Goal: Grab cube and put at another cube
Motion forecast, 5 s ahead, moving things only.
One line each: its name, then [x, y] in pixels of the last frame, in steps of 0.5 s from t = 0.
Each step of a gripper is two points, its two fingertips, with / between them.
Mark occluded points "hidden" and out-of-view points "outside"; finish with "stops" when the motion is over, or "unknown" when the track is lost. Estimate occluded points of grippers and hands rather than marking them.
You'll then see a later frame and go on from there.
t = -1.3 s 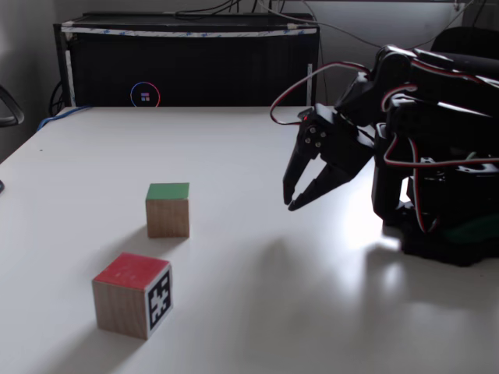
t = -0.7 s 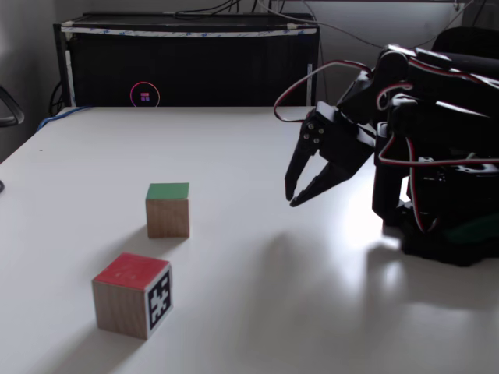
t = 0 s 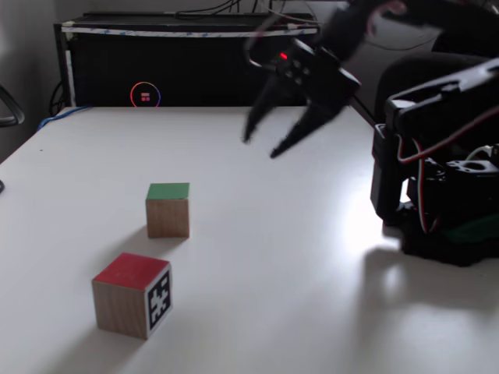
green-topped wooden cube: [168, 210] [168, 210] [168, 210] [169, 210] [168, 204] [158, 175] [165, 223] [146, 229] [134, 235] [135, 239] [135, 239]
gripper: [271, 161]/[251, 150] [226, 162]/[173, 152] [203, 182]/[144, 175] [192, 209]/[135, 208] [188, 218]/[151, 217] [178, 188]/[135, 179] [189, 235]/[137, 229] [166, 245]/[114, 241] [160, 245]/[102, 240] [177, 243]/[87, 241] [217, 147]/[161, 97]

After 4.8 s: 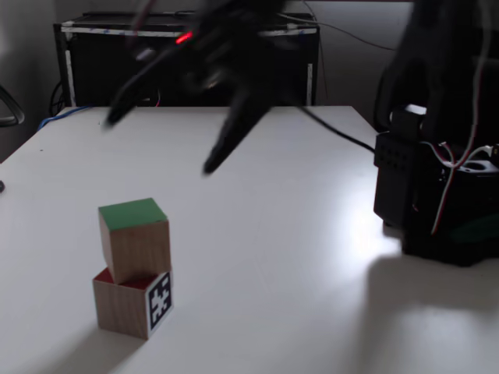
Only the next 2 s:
gripper: [203, 171]/[112, 140] [224, 171]/[222, 169] [256, 211]/[256, 211] [293, 226]/[293, 226] [293, 225]/[293, 225]

